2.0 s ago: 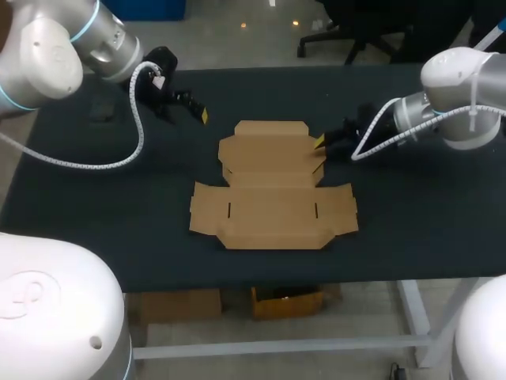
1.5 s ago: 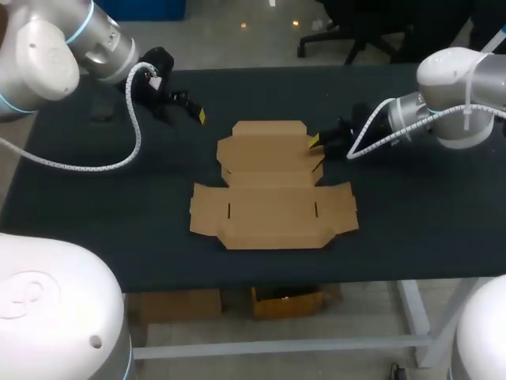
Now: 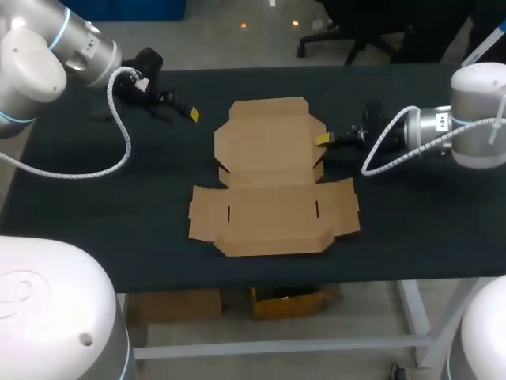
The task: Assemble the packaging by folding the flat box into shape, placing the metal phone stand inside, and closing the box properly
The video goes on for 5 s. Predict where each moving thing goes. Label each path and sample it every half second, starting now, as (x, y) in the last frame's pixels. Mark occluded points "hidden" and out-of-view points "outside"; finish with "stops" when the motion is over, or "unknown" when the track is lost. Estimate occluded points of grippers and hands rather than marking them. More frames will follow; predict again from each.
brown cardboard box: (272, 182) (271, 180) (269, 171) (267, 165) (265, 160) (263, 157) (262, 153) (262, 150) (262, 148) stops
robot's left gripper: (180, 115) (180, 115) (189, 113) (199, 111) (209, 109) (212, 108) (221, 108) (229, 106) (238, 106) stops
robot's right gripper: (323, 142) (321, 138) (321, 131) (320, 125) (320, 121) (318, 118) (318, 114) (319, 112) stops

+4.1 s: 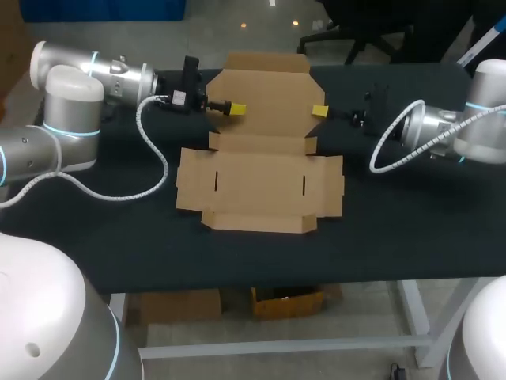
brown cardboard box: (262, 147) (263, 146) (263, 146) (263, 141) (266, 131) (270, 121) (273, 118) (274, 117) (276, 116) (279, 112) (280, 110)
robot's left gripper: (239, 106) (240, 106) (240, 106) (239, 102) (241, 92) (244, 82) (250, 78) (250, 78) (250, 77) (254, 71) (253, 71)
robot's right gripper: (319, 110) (320, 109) (320, 109) (327, 110) (340, 114) (345, 128) (354, 145) (356, 146) (355, 144) (371, 161) (376, 173)

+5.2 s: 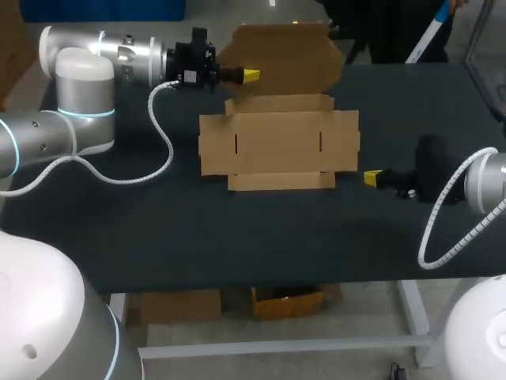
robot's left gripper: (253, 71) (261, 72) (260, 76) (256, 80) (256, 83) (256, 86) (254, 89) stops
robot's right gripper: (373, 177) (371, 180) (367, 182) (362, 180) (358, 182) (345, 184) (338, 186) (337, 186) (319, 186) (300, 186) (285, 186)

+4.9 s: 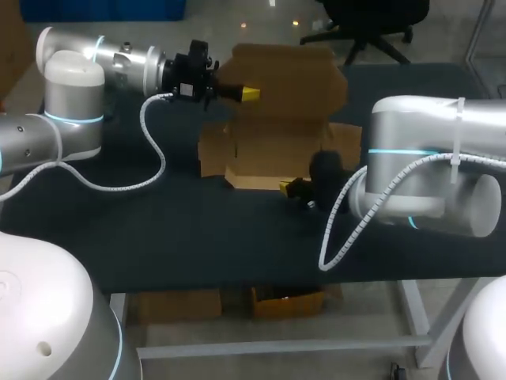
brown cardboard box: (281, 120) (281, 120) (281, 120) (281, 120) (281, 120) (281, 120) (281, 124) (282, 129) (281, 131) stops
robot's left gripper: (254, 90) (254, 90) (254, 90) (254, 90) (254, 90) (254, 90) (255, 96) (254, 108) (253, 114) stops

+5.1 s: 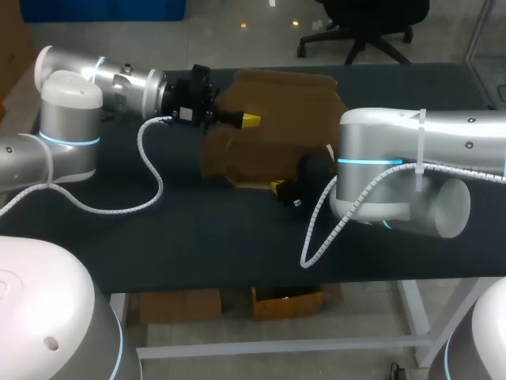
robot's right gripper: (279, 186) (279, 186) (279, 186) (280, 185) (289, 192) (309, 204) (343, 207) (369, 208) (382, 201) (384, 192) (379, 182)

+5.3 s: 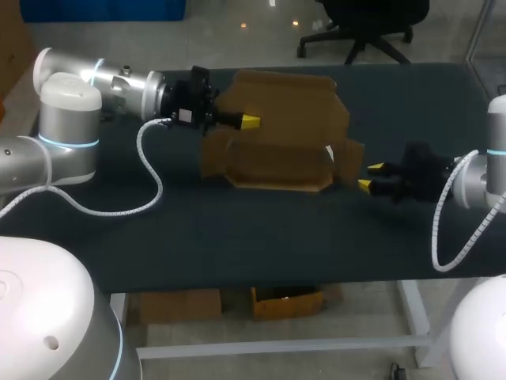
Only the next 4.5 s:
robot's right gripper: (370, 175) (362, 167) (357, 164) (354, 165) (352, 168) (350, 170) (348, 172) (345, 174) (344, 175) (336, 174)

